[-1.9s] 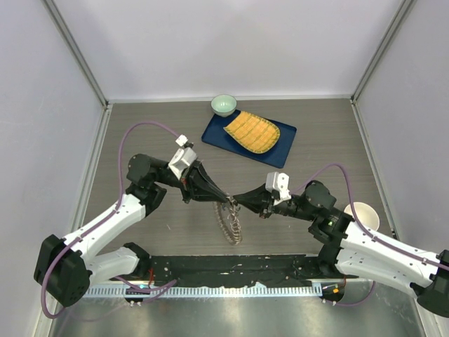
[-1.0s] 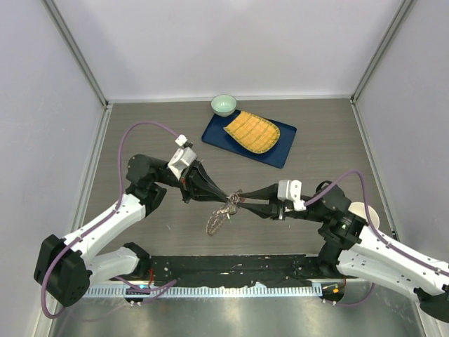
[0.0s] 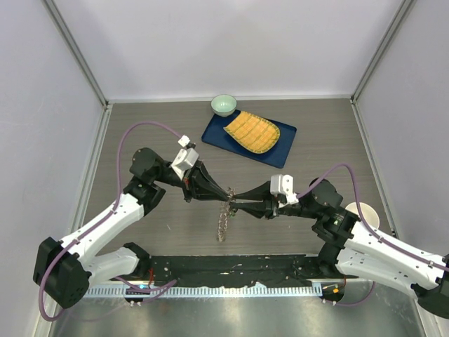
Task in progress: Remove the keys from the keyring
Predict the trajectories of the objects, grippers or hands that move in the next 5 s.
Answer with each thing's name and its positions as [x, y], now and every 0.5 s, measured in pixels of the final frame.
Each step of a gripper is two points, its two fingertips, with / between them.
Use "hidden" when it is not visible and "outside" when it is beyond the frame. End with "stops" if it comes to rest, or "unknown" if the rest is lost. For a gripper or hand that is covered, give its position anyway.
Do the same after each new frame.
large metal keyring with colored keys: [225, 214] [224, 212] [228, 212] [232, 212] [232, 207] [233, 205] [234, 206] [235, 205] [236, 202] [235, 197] [231, 189]
robot's left gripper: [228, 198]/[228, 198] [229, 197]/[229, 197] [229, 197]/[229, 197] [229, 196]/[229, 196] [230, 195]/[230, 195] [230, 192]/[230, 192] [230, 192]/[230, 192] [233, 190]/[233, 190] [234, 190]/[234, 190] [235, 187]/[235, 187] [233, 181]/[233, 181]
robot's right gripper: [232, 203]/[233, 196] [232, 203]/[232, 197] [235, 197]/[235, 197] [236, 191]/[236, 191] [234, 189]/[234, 189] [236, 184]/[236, 184] [238, 184]/[238, 184] [238, 183]/[238, 183] [235, 178]/[235, 178] [233, 175]/[233, 175] [228, 167]/[228, 167]

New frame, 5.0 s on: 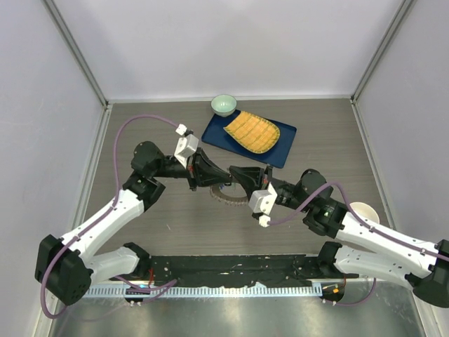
large metal keyring with colored keys: [231, 190] [230, 187] [227, 197] [225, 191] [221, 182] [212, 172] [206, 154] [204, 141] [219, 139] [237, 131] [237, 151]
robot's left gripper: [233, 181]/[233, 181] [233, 179]/[233, 179] [229, 182]/[229, 182] [229, 182]/[229, 182] [223, 169]/[223, 169] [213, 161]/[213, 161] [208, 139]/[208, 139] [209, 146]/[209, 146] [212, 167]/[212, 168] [189, 137]/[202, 150] [204, 144]/[216, 157]
robot's right gripper: [229, 167]/[229, 167] [228, 166]/[228, 166] [227, 169]/[227, 169] [222, 169]/[222, 169] [222, 155]/[222, 155] [213, 146]/[213, 146] [210, 124]/[210, 124] [206, 110]/[206, 110] [217, 108]/[217, 108] [237, 110]/[237, 110] [241, 133]/[241, 133]

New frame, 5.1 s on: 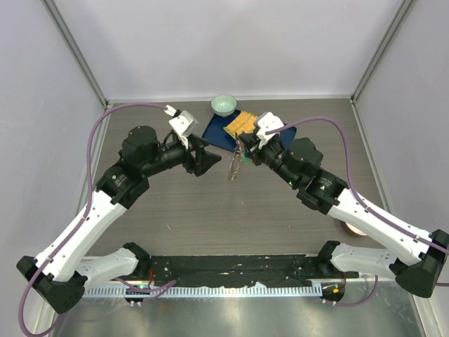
large metal keyring with colored keys: [236, 157] [223, 170] [229, 170] [236, 170] [233, 171] [230, 172] [235, 174] [234, 177] [235, 178] [234, 180] [230, 190]
robot's left gripper: [210, 143]/[221, 156] [220, 147]/[229, 161] [217, 147]/[226, 161] [216, 147]/[221, 161] [225, 145]/[228, 160] [230, 148]/[232, 160] [232, 151]/[233, 157] [233, 154]/[233, 154] [232, 156]/[232, 156] [228, 164]/[228, 171] [222, 177]/[220, 190]
robot's right gripper: [241, 135]/[241, 135] [236, 143]/[236, 143] [237, 144]/[237, 144] [240, 146]/[240, 146] [237, 146]/[237, 146] [237, 147]/[237, 147] [237, 147]/[237, 147] [238, 147]/[238, 147] [239, 147]/[239, 147] [234, 151]/[234, 151] [223, 166]/[223, 166]

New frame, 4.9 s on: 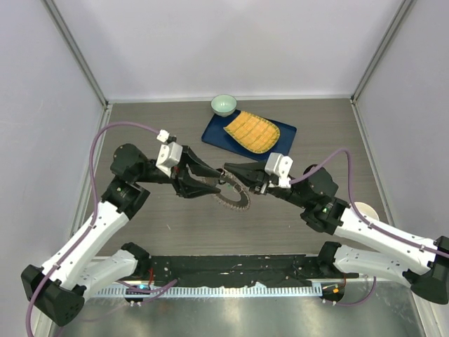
large metal keyring with colored keys: [230, 190] [227, 191] [229, 187] [231, 185] [232, 182] [227, 180] [231, 184] [229, 185] [231, 183] [230, 185] [229, 188]
robot's left gripper: [222, 176]/[221, 189] [222, 179]/[222, 180] [227, 175]/[227, 175] [231, 170]/[231, 170] [228, 167]/[228, 167] [224, 166]/[224, 166] [228, 168]/[228, 168] [228, 168]/[228, 168] [227, 171]/[227, 171] stops
robot's right gripper: [224, 164]/[224, 164] [221, 164]/[221, 164] [232, 166]/[232, 166] [236, 162]/[236, 162] [230, 154]/[230, 154] [230, 154]/[230, 154] [233, 158]/[233, 158] [227, 160]/[227, 160] [229, 161]/[229, 161] [230, 166]/[230, 166] [230, 169]/[230, 169]

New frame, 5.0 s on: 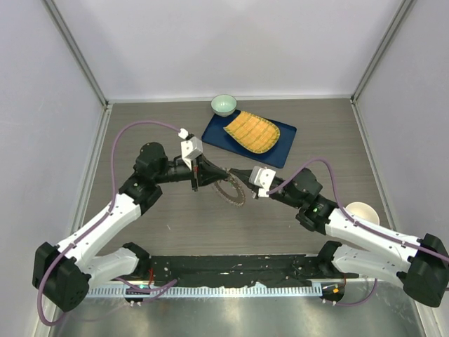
large metal keyring with colored keys: [229, 188] [227, 208] [220, 217] [220, 217] [221, 212] [223, 192] [226, 177] [227, 183] [223, 191] [227, 194] [229, 196]
robot's left gripper: [227, 174]/[227, 174] [226, 175]/[226, 175] [191, 156]/[205, 160] [130, 182]/[153, 171] [117, 187]/[140, 173] [129, 182]/[152, 171] [177, 160]/[194, 177] [206, 156]/[212, 186] [222, 175]/[221, 191] [221, 195]/[221, 195] [222, 187]/[222, 188]
robot's right gripper: [230, 170]/[230, 170] [227, 169]/[227, 169] [235, 170]/[240, 167] [207, 209]/[216, 205] [199, 216]/[208, 210] [211, 205]/[211, 205] [228, 158]/[228, 158] [228, 179]/[228, 179] [226, 188]/[226, 188] [228, 186]/[233, 174] [241, 183]/[248, 169]

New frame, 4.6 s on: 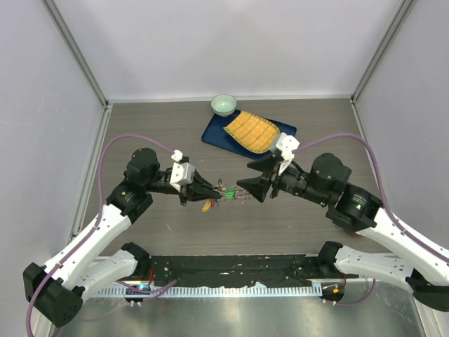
large metal keyring with colored keys: [229, 194] [229, 196] [230, 198] [229, 199] [227, 200] [230, 213] [230, 212] [230, 211] [229, 209] [227, 210] [225, 208]
robot's left gripper: [221, 193]/[221, 194] [220, 194]/[220, 195] [218, 198]/[218, 199] [218, 200]/[218, 201] [217, 169]/[218, 198] [222, 170]/[221, 191] [237, 200]/[233, 207] [237, 205]/[234, 212] [237, 206]/[235, 212] [236, 208]/[236, 208] [231, 199]/[231, 199]
robot's right gripper: [237, 182]/[247, 165] [242, 190]/[249, 175] [239, 209]/[245, 187] [240, 205]/[242, 195] [244, 200]/[244, 199] [247, 212]/[247, 211] [246, 211]/[245, 210] [245, 208]/[245, 206] [244, 207]/[244, 206] [243, 208]/[243, 207] [240, 209]/[240, 207]

